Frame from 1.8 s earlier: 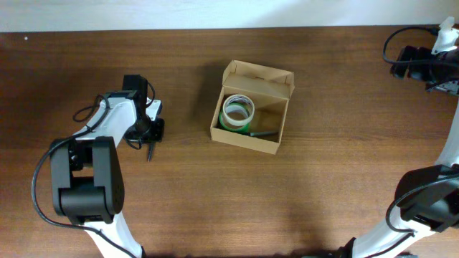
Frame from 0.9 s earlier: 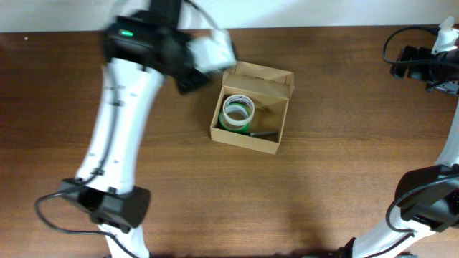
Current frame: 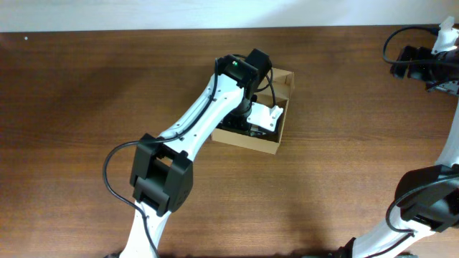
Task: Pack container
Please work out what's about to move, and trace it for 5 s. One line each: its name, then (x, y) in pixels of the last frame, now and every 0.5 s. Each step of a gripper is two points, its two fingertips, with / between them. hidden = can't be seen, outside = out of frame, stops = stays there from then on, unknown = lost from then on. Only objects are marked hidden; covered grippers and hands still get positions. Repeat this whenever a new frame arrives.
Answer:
cardboard box with lid: (252, 108) (252, 108) (252, 108) (252, 108) (252, 108) (246, 105) (245, 104) (245, 103) (245, 97) (244, 92) (245, 106)
robot's left gripper: (243, 128)/(243, 128) (246, 128)/(244, 136) (237, 74)/(241, 93) (106, 43)/(106, 43) (129, 67)/(129, 67) (135, 68)/(135, 68) (179, 80)/(179, 80) (210, 88)/(210, 88) (215, 70)/(215, 70) (221, 54)/(221, 54) (216, 43)/(216, 43)
robot's right gripper: (392, 70)/(429, 81) (392, 70)/(429, 81) (392, 69)/(429, 80) (390, 59)/(394, 60) (319, 86)/(319, 86) (280, 86)/(280, 86) (289, 83)/(290, 83) (291, 82)/(291, 82) (278, 72)/(278, 72) (270, 64)/(270, 64) (277, 48)/(277, 48)

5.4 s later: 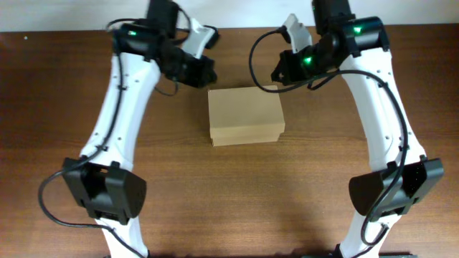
robot's left gripper: (215, 78)/(215, 78) (215, 106)/(215, 106) (221, 123)/(221, 123) (219, 122)/(219, 122) (139, 40)/(147, 43) (87, 130)/(103, 132) (74, 165)/(125, 164) stops
robot's right gripper: (273, 77)/(273, 77) (287, 94)/(287, 94) (275, 124)/(275, 124) (276, 116)/(277, 116) (331, 51)/(331, 51) (389, 133)/(389, 133) (342, 163)/(390, 160) (336, 158)/(381, 155) (330, 154)/(374, 151) (347, 95)/(396, 95) (350, 153)/(394, 157)

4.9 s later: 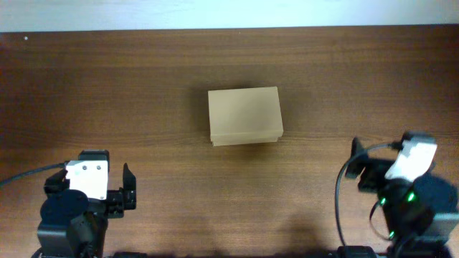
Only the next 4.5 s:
robot's left gripper: (74, 166)/(125, 165) (74, 166)/(125, 165) (74, 166)/(125, 165) (74, 166)/(125, 165) (71, 167)/(123, 165) (53, 151)/(106, 139) (85, 163)/(128, 153) (91, 167)/(132, 158) stops
robot's right gripper: (355, 140)/(401, 144) (340, 165)/(379, 169) (333, 170)/(370, 174) stops

